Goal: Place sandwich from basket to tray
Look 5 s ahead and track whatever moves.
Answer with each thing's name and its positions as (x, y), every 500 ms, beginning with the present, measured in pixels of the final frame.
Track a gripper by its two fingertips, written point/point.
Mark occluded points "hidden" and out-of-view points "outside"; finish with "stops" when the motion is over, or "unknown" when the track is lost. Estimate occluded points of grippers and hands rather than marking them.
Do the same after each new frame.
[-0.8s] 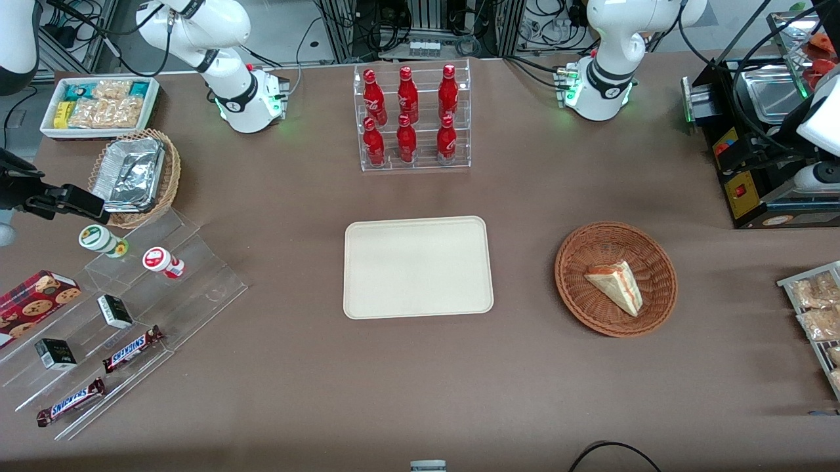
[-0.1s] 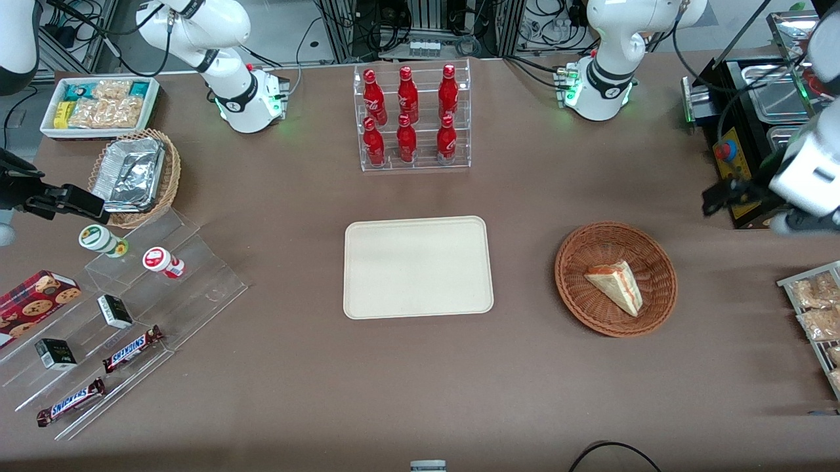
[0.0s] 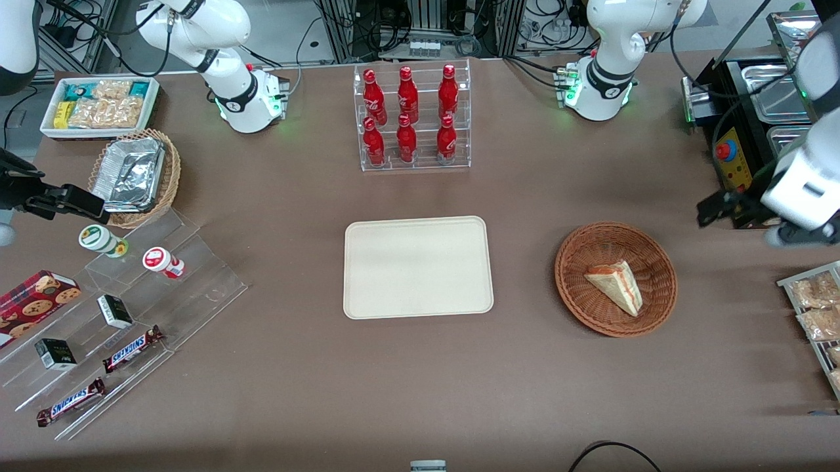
triangular sandwich: (617, 285) (617, 285) (617, 285) (617, 285) (617, 285) (617, 285) (622, 285) (607, 285) (539, 287) (469, 284) (430, 278)
gripper: (702, 222)/(754, 218) (668, 264)/(708, 253) (636, 279)/(662, 255) (613, 280)/(637, 256) (607, 281)/(630, 257) (605, 285)/(623, 267) (612, 283)/(620, 276) (608, 273)/(614, 268) (529, 267)/(537, 264) (457, 261)/(464, 259) (424, 258)/(431, 258)

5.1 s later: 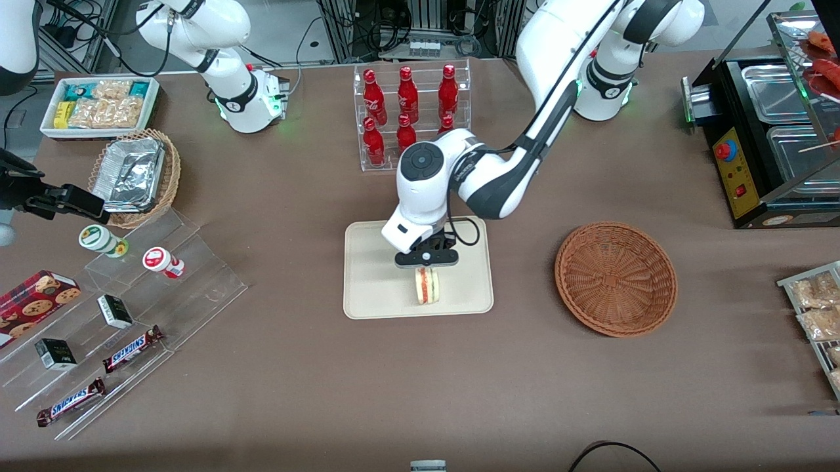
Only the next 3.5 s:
triangular sandwich: (427, 278) (416, 274) (414, 269) stops
gripper: (423, 258)/(430, 258) (414, 259)/(421, 258) (407, 253)/(419, 253) (394, 254)/(429, 254) (424, 257)/(465, 249) (505, 254)/(550, 240) (592, 248)/(642, 237) (658, 227)/(709, 220)

